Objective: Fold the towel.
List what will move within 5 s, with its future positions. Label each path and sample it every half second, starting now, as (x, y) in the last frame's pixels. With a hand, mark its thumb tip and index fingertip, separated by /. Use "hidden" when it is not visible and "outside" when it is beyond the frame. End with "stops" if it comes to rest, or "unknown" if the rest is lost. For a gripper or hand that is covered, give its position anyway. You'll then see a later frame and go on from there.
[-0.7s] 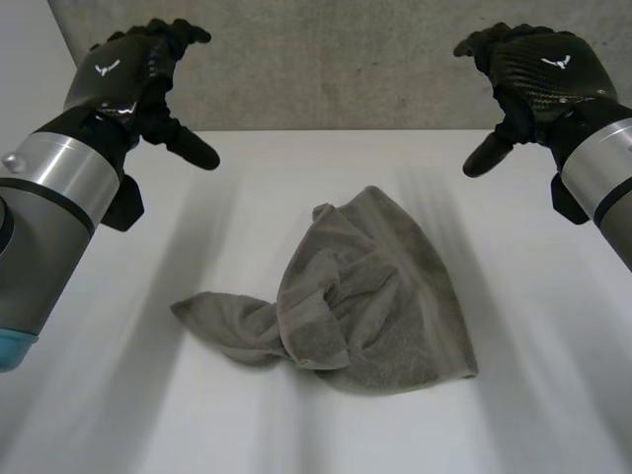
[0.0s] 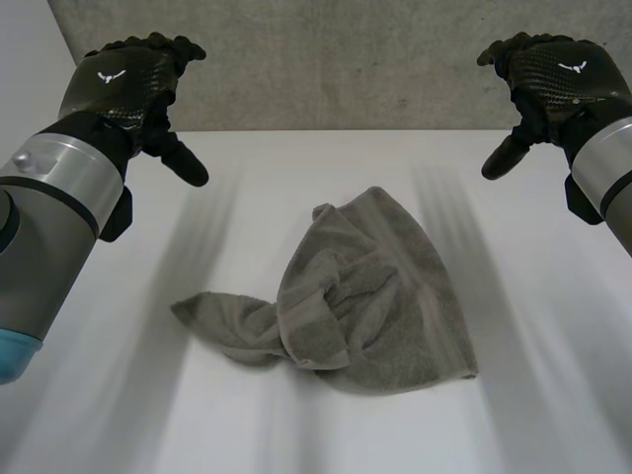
gray towel: (355, 303) (359, 302) (358, 299) (338, 289) (335, 220) (344, 131) (339, 254) (310, 255) (294, 264) (273, 260) (265, 193)
left robot hand: (202, 180)/(202, 54) (253, 266)/(260, 191) (277, 330)/(291, 295) (205, 297)/(227, 261) (196, 209)/(220, 168) (229, 150)/(250, 112) (193, 259)/(210, 220) (160, 261)/(182, 212) (138, 249)/(163, 195) (135, 224)/(166, 166) (127, 150)/(157, 92)
right robot hand: (488, 174)/(480, 61) (493, 237)/(454, 144) (475, 284)/(417, 207) (380, 254)/(348, 189) (365, 187)/(343, 157) (401, 208)/(371, 168) (394, 290)/(364, 251) (404, 285)/(359, 228) (409, 328)/(335, 257) (370, 289)/(323, 224) (308, 316)/(274, 263)

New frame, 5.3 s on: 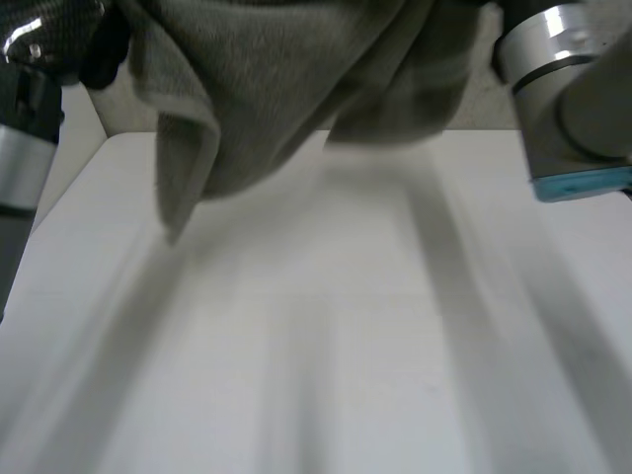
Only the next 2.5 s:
gray towel: (288, 87) (344, 233) (363, 267) (363, 267) (366, 267) (378, 269)
left robot hand: (110, 72)/(128, 15) (196, 232)/(216, 190) (200, 259)/(222, 217) (196, 264)/(218, 220) (194, 266)/(217, 222) (186, 263)/(209, 218)
right robot hand: outside (417, 316)/(394, 288) (437, 267)/(401, 180) (479, 269)/(448, 214) (484, 297)/(461, 264) (516, 278)/(492, 261)

